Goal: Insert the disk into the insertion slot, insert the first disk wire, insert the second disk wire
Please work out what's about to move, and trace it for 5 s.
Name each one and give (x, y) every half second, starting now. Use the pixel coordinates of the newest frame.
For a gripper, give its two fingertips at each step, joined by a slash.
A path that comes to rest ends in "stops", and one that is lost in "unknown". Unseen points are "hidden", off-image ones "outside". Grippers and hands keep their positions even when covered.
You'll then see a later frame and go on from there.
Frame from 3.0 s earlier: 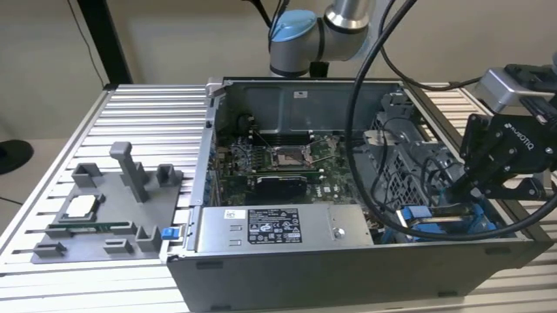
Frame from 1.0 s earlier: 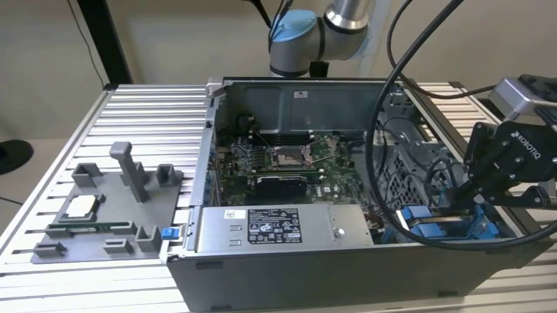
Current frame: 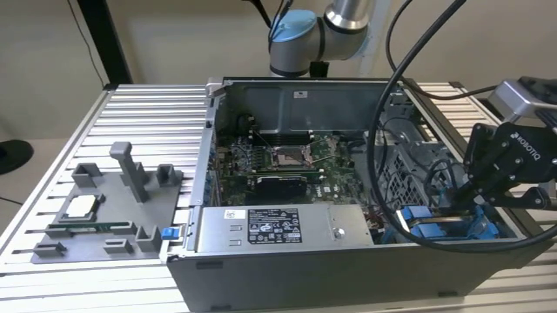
gripper: (461, 201)/(461, 201) (461, 201)/(461, 201) (460, 201)/(460, 201) (458, 204)/(458, 204) (448, 177)/(479, 228) (449, 175)/(481, 227) (456, 165)/(490, 217) (461, 157)/(497, 210) stops

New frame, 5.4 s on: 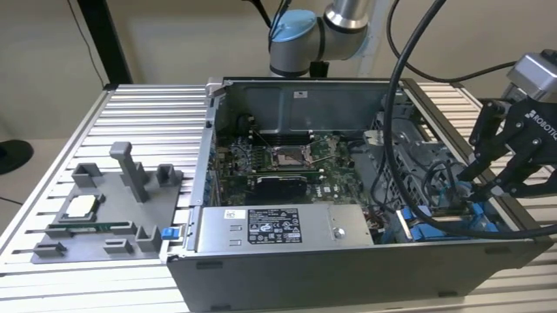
gripper: (461, 156)/(500, 209) (465, 157)/(506, 209) (466, 157)/(507, 209) (468, 157)/(509, 209) (469, 156)/(510, 209) (469, 153)/(508, 205) (469, 149)/(507, 202) (471, 151)/(509, 205) (473, 156)/(512, 211) (481, 189)/(481, 189) (481, 189)/(481, 189)

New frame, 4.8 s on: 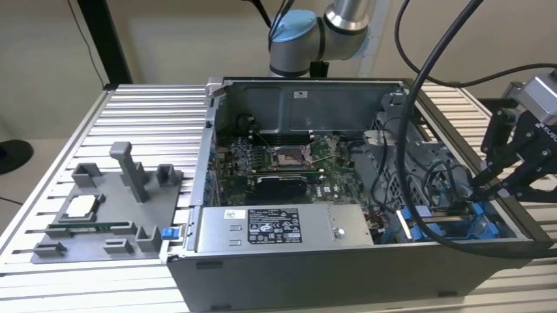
gripper: (481, 189)/(481, 189) (481, 189)/(481, 189) (481, 188)/(481, 189) (481, 188)/(481, 188) (481, 187)/(481, 187) (476, 174)/(493, 198) (470, 156)/(508, 211) (469, 154)/(505, 208) (478, 183)/(478, 183) (478, 181)/(478, 181) (478, 175)/(478, 175)

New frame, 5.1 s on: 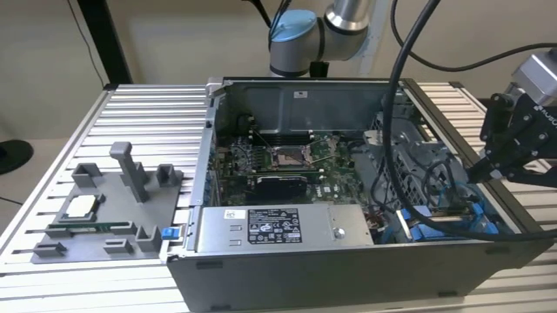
dark disk data wire: (446, 169) (441, 168) (435, 167) (430, 168) (427, 169) (426, 169) (426, 169) (425, 171) (425, 173) (425, 177) (426, 181)
gripper: (476, 174)/(476, 174) (467, 174)/(467, 174) (457, 175)/(457, 175) (447, 176)/(447, 176) (442, 176)/(442, 176) (442, 176)/(442, 176) (441, 178)/(441, 178) (440, 181)/(440, 181) (438, 186)/(438, 186) (437, 191)/(437, 191) (438, 197)/(438, 197)

